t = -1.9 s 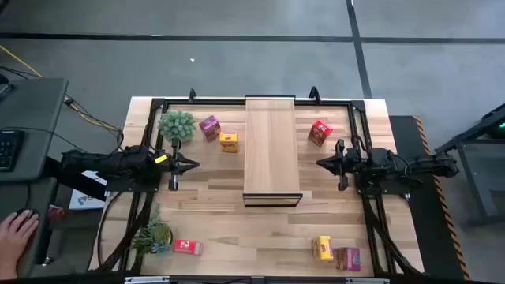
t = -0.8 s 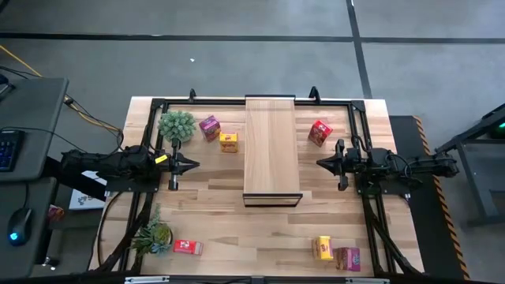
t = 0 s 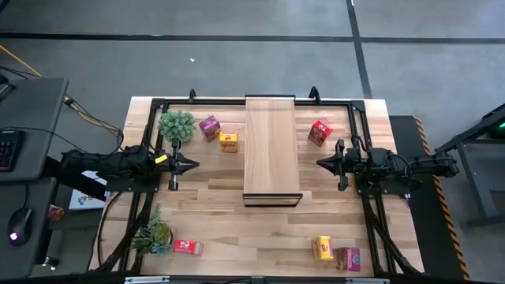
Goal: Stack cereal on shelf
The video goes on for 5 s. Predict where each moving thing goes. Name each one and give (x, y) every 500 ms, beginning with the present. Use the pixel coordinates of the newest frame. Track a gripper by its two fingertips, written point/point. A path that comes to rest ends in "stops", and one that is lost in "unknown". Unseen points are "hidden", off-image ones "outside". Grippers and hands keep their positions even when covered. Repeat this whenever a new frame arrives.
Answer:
purple cereal box: (210, 129) (210, 129) (210, 129) (210, 129) (210, 129) (210, 129) (210, 129) (210, 129) (210, 129) (210, 129) (213, 117)
robot's left gripper: (200, 164)/(200, 165) (200, 165)/(200, 166) (200, 165)/(200, 165) (200, 165)/(200, 165) (199, 156)/(199, 157) (202, 118)/(208, 129) (208, 108)/(217, 117) (207, 115)/(215, 124) (206, 119)/(214, 129) (206, 122)/(214, 131) (208, 119)/(212, 123)

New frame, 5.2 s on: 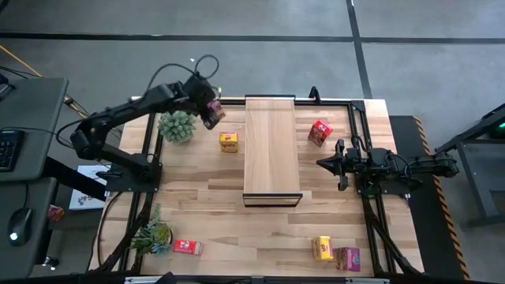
purple cereal box: (214, 111) (239, 104) (250, 103) (253, 102) (255, 101) (256, 99) (256, 99) (256, 100) (257, 101) stops
robot's left gripper: (211, 107)/(215, 111) (235, 100)/(239, 106) (246, 100)/(250, 106) (250, 98)/(254, 104) (251, 94)/(256, 102) (247, 87)/(253, 97) (239, 83)/(243, 89) (243, 99)/(243, 99) (248, 106)/(248, 106) (251, 115)/(251, 115) (242, 107)/(242, 107)

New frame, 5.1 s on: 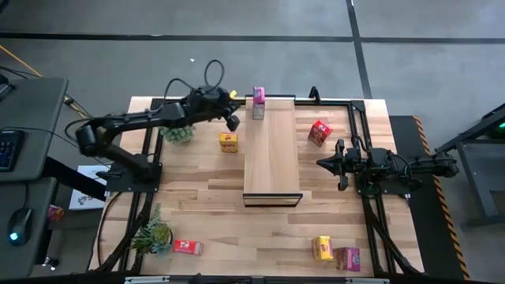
robot's left gripper: (240, 105)/(240, 105) (231, 124)/(231, 124) (224, 126)/(224, 126) stops
robot's right gripper: (316, 163)/(316, 163) (316, 162)/(316, 162) (324, 145)/(324, 145) (289, 115)/(289, 115) (264, 109)/(264, 109) (265, 107)/(265, 107) (264, 103)/(265, 103) (264, 100)/(264, 100) (264, 103)/(264, 103) stops

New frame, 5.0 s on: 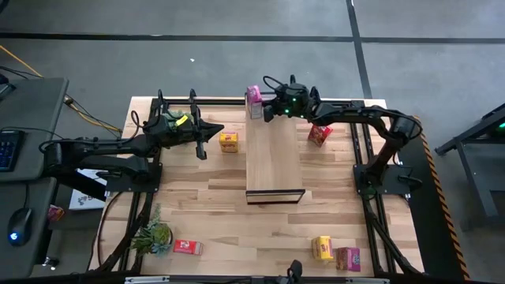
robot's left gripper: (224, 126)/(224, 126) (223, 120)/(223, 120) (218, 111)/(218, 111) (214, 107)/(214, 107) (214, 107)/(214, 107) (214, 107)/(214, 107) (214, 107)/(214, 107) (214, 108)/(214, 108) (215, 126)/(215, 128) (214, 123)/(217, 136) (214, 124)/(218, 136)
robot's right gripper: (260, 102)/(260, 102) (265, 109)/(265, 109) (264, 109)/(264, 109) (261, 112)/(261, 112) (261, 112)/(261, 112) (262, 102)/(262, 102) (261, 100)/(261, 100) (268, 96)/(268, 96) (297, 113)/(297, 112) (311, 111)/(312, 109) (316, 124)/(327, 116)

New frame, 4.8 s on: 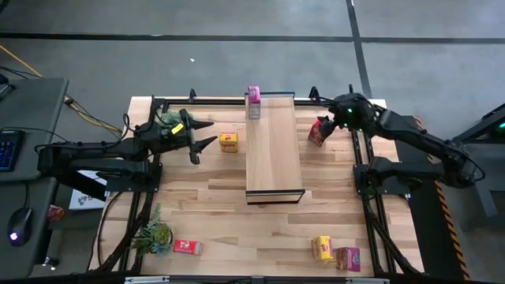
red cereal box: (320, 133) (320, 133) (320, 133) (320, 133) (320, 133) (320, 133) (320, 133) (321, 132) (306, 124) (289, 120) (272, 122)
robot's right gripper: (317, 118)/(327, 111) (316, 127)/(327, 118) (315, 131)/(325, 122) (315, 130)/(325, 121) (317, 134)/(327, 124) (317, 137)/(326, 128) (318, 135)/(325, 129) (320, 133)/(325, 129) (322, 110)/(326, 106) (283, 125)/(286, 119) (263, 123)/(266, 117)

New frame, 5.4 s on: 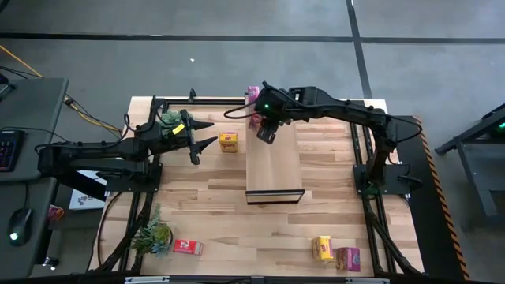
robot's left gripper: (214, 124)/(218, 137) (215, 124)/(218, 137) (215, 124)/(218, 137) (215, 125)/(218, 137) (215, 125)/(218, 137) (215, 125)/(218, 137) (215, 126)/(218, 139) (215, 125)/(218, 137) (231, 132)/(232, 135) (248, 133)/(248, 133) (249, 131)/(249, 131)
robot's right gripper: (262, 122)/(265, 117) (261, 123)/(264, 116) (259, 122)/(263, 113) (256, 122)/(260, 112) (257, 120)/(261, 111) (265, 113)/(270, 104) (287, 119)/(290, 115) (276, 121)/(276, 121) (272, 122)/(272, 122) (269, 123)/(269, 123) (268, 126)/(268, 126)

